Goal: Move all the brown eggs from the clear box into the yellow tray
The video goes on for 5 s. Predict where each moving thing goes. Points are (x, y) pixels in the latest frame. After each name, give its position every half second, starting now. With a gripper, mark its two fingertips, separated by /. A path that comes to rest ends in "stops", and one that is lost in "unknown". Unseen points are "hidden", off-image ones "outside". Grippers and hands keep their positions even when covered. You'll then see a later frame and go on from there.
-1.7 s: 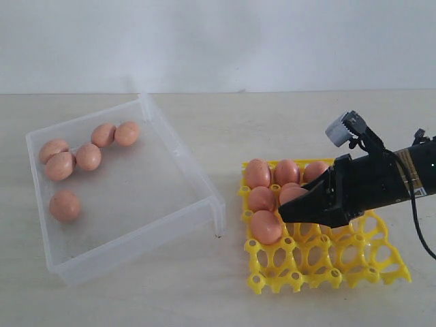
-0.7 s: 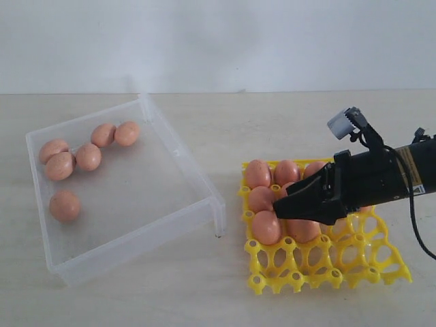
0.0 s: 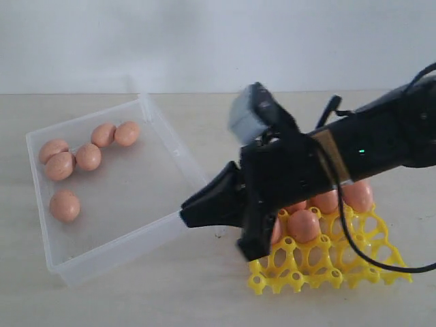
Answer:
brown egg: (65, 206) (65, 206) (65, 206) (65, 206) (65, 206) (65, 206) (69, 197) (71, 191) (105, 171) (162, 138) (308, 134)
robot's right gripper: (184, 216)/(184, 216) (87, 133)/(87, 133) (39, 177)/(39, 177) (113, 123)/(113, 123) (66, 150)/(89, 146) (57, 187)/(87, 183) (56, 205)/(85, 201) (58, 201)/(84, 197) (18, 160)/(51, 152) (91, 152)/(124, 143) (291, 148)/(316, 143)

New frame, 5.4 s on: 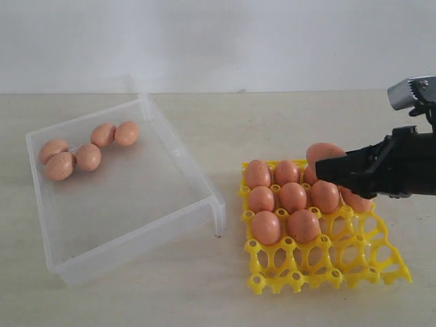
brown egg: (326, 158) (320, 214) (331, 214) (337, 218) (338, 223) stops
robot's right gripper: (317, 165)/(336, 159) (317, 226)/(329, 214) (326, 226)/(339, 213) (330, 225)/(347, 212) (316, 176)/(340, 168) (190, 217)/(202, 197) (115, 132)/(115, 132) (43, 129)/(43, 129) (153, 149)/(154, 148) (28, 135)/(62, 127) (47, 120)/(82, 124)

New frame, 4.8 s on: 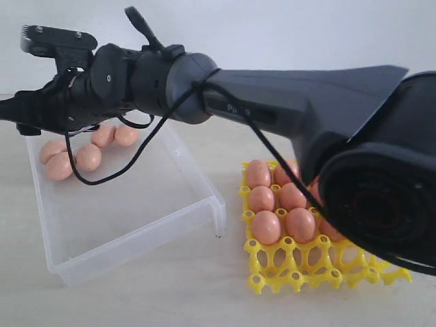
brown egg: (89, 157) (89, 157) hidden hidden hidden hidden (406, 153) (417, 175) hidden (373, 185) (383, 210)
brown egg: (60, 166) (60, 166) (61, 166) (61, 166) (61, 166) (60, 168) (58, 173) stops
brown egg: (104, 135) hidden (102, 136) hidden hidden hidden (75, 159) stops
brown egg: (127, 134) hidden (127, 134) hidden hidden hidden (93, 144) stops
robot's right gripper: (20, 123)/(60, 121) (71, 140)/(103, 140) (84, 155)/(108, 154) (75, 160)/(99, 157) (42, 130)/(71, 120) (30, 109)/(64, 107) (311, 127)/(340, 125) outside (398, 191)/(429, 175) (354, 190)/(379, 177) (365, 210)/(391, 202)

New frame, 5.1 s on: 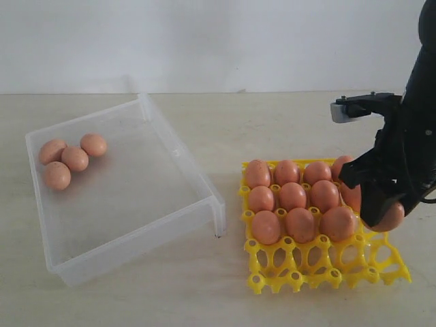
brown egg: (385, 215) (383, 215) (379, 215) (379, 214) (378, 216) (376, 221) (375, 227) stops
robot's right gripper: (368, 218)/(394, 210) (368, 220)/(393, 211) (366, 222)/(390, 212) (361, 215)/(385, 206) (364, 220)/(388, 211) (364, 223)/(388, 214) (362, 233)/(385, 224) (359, 237)/(391, 224) (364, 228)/(397, 216) (207, 166)/(235, 174) (60, 119)/(87, 115)

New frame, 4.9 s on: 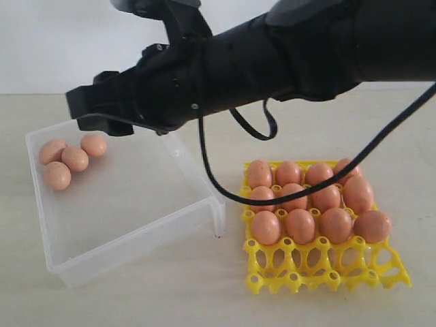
brown egg: (57, 176) (57, 176) (57, 176) (57, 176) (57, 176) (58, 182) (60, 191) (57, 192) (55, 193) stops
brown egg: (75, 159) (75, 159) (75, 159) (75, 159) (75, 159) (74, 159) (73, 159) (72, 163) (71, 167) hidden hidden
robot's right gripper: (76, 117)/(116, 113) (22, 105)/(41, 103) (53, 171)/(67, 160) (61, 145)/(76, 141) (47, 134)/(78, 128) (68, 167)/(90, 158) (65, 182)/(96, 160) (50, 144)/(87, 135) (57, 156)/(88, 143) (69, 184)/(96, 166) (62, 173)/(88, 152)

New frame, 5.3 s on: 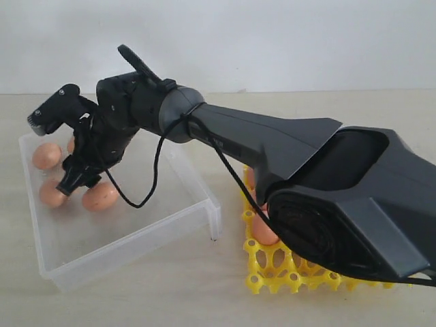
brown egg: (100, 197) (144, 221) (130, 222) (115, 223) (99, 216) (81, 208) (80, 208) (84, 208) (88, 208) (91, 210) (93, 211)
brown egg: (80, 145) (79, 151) (69, 155) (71, 165) (71, 175) stops
robot's right gripper: (75, 178)/(97, 154) (115, 210)/(123, 180) (98, 190)/(128, 170) (93, 192)/(126, 174) (95, 236)/(122, 214) (102, 222)/(103, 221) (93, 239)/(117, 210) (66, 212)/(82, 180) (67, 219)/(80, 187) (72, 222)/(82, 200) (71, 223)/(85, 203)

